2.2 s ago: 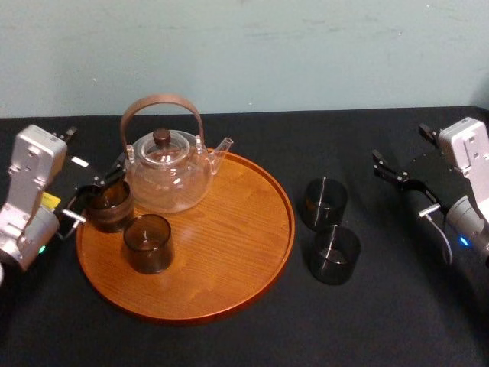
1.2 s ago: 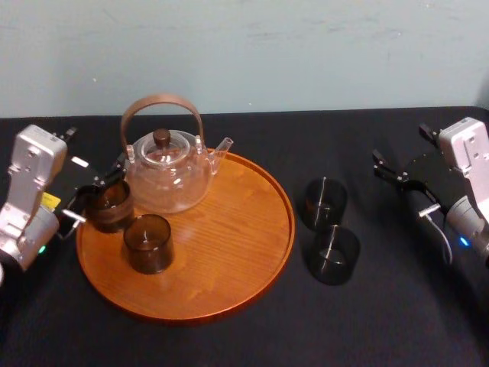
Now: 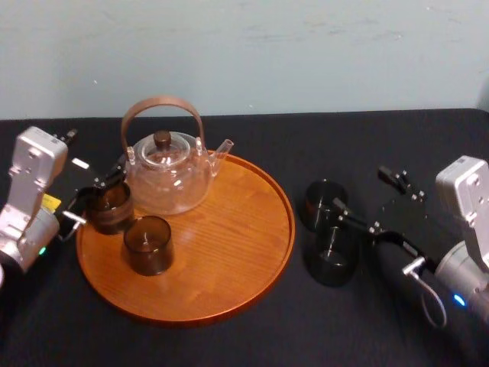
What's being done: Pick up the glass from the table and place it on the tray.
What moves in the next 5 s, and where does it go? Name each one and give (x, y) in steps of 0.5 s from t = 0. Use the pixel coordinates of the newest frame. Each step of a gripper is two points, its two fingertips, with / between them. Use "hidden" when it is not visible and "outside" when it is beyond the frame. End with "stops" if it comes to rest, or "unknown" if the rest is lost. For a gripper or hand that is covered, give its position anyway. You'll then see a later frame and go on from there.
smoky glass cup: (335, 255) (335, 255) (335, 255) (335, 255) (335, 255) (335, 255) (335, 255) (335, 255) (334, 253) (306, 243) (280, 243)
robot's right gripper: (336, 196)/(378, 168) (330, 231)/(371, 204) (330, 247)/(370, 222) (328, 254)/(367, 231) (322, 258)/(360, 234) (313, 255)/(350, 233) (310, 257)/(346, 234) (311, 255)/(345, 234) (312, 255)/(345, 234) (285, 245)/(317, 222) (237, 248)/(269, 221)

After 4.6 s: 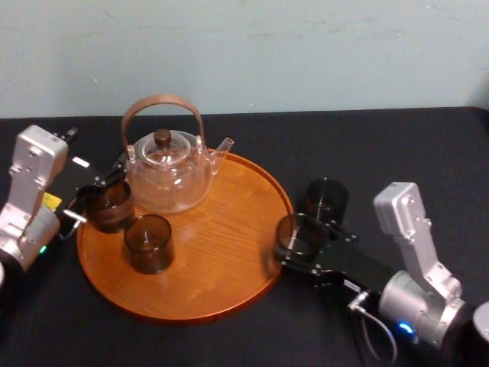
smoky glass cup: (299, 241) (275, 244) (251, 247) (231, 250) (230, 252) stops
robot's right gripper: (276, 245)/(309, 221) (232, 249)/(263, 221) (214, 252)/(244, 224) (209, 255)/(238, 227) (208, 257)/(237, 229) (207, 258)/(240, 228) (213, 239)/(247, 209) (227, 222)/(262, 189) (266, 227)/(303, 196) (316, 229)/(354, 204) (340, 214)/(378, 197)

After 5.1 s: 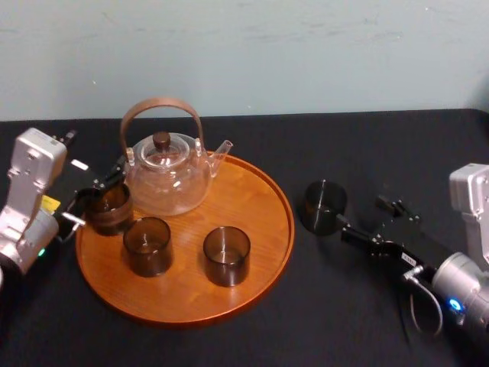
smoky glass cup: (325, 205) (325, 205) (322, 204) (321, 203) (323, 201) (323, 200) (323, 199) (323, 198) (323, 197) (309, 187) (280, 185)
robot's right gripper: (339, 211)/(377, 195) (318, 207)/(353, 189) (308, 208)/(343, 190) (310, 206)/(345, 188) (309, 200)/(344, 184) (305, 200)/(339, 184) (302, 198)/(335, 182) (303, 197)/(334, 182) (304, 197)/(335, 182) (291, 183)/(322, 166) (260, 182)/(290, 162)

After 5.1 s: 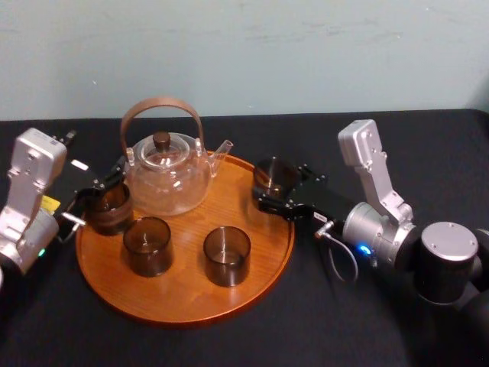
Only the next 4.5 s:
smoky glass cup: (274, 185) (262, 193) (259, 196) stops
robot's right gripper: (255, 182)/(285, 162) (243, 190)/(271, 170) (239, 194)/(267, 173) (239, 195)/(270, 172) (248, 171)/(281, 146) (268, 160)/(303, 136) (330, 159)/(368, 140) (369, 167)/(410, 152) stops

